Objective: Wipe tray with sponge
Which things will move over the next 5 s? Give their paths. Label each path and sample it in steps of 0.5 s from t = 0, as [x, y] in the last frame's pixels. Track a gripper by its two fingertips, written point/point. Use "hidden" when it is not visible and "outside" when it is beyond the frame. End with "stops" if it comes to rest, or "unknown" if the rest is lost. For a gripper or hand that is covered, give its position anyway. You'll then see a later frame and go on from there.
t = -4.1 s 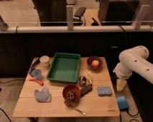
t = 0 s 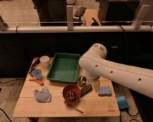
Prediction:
blue rectangular sponge: [104, 91] [104, 91] [104, 91] [104, 91] [104, 90] [104, 89] [103, 88] [103, 87] [102, 86] [102, 85] [102, 84]
robot's right gripper: [97, 90]/[85, 74] [98, 90]/[87, 74] [104, 93]/[95, 77] [105, 95]/[98, 79] [106, 96]/[100, 81] [107, 98]/[102, 83] [108, 99]/[103, 85] [106, 96]/[103, 87] [105, 92]/[104, 90] [104, 91]/[104, 89] [104, 89]/[103, 88]

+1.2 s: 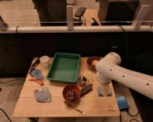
blue rectangular sponge: [104, 91] [104, 90] [104, 90] [103, 89] [103, 88] [103, 87] [102, 86] [102, 85] [102, 84] [101, 83] [100, 82]
robot's right gripper: [104, 94]/[96, 78] [105, 95]/[99, 80] [106, 97]/[100, 82] [108, 99]/[103, 84] [108, 99]/[103, 85] [105, 94]/[103, 88] [105, 91]/[104, 90] [104, 90]/[104, 89] [104, 88]/[103, 87] [103, 85]/[102, 84] [102, 83]/[101, 80]

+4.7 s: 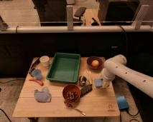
blue rectangular sponge: [101, 83] [98, 81] [96, 79] [93, 77] [90, 76] [88, 74] [85, 72] [82, 70] [80, 69] [77, 67] [74, 65]
robot's right gripper: [103, 84]/[102, 81] [101, 81]/[100, 79] [98, 78]/[98, 77] [95, 75]/[94, 73] [91, 73]/[90, 71] [87, 70]/[86, 69] [84, 69]/[84, 67] [83, 67]/[82, 66] [82, 66]/[81, 65] [79, 65]/[79, 64] [76, 65]/[75, 63]

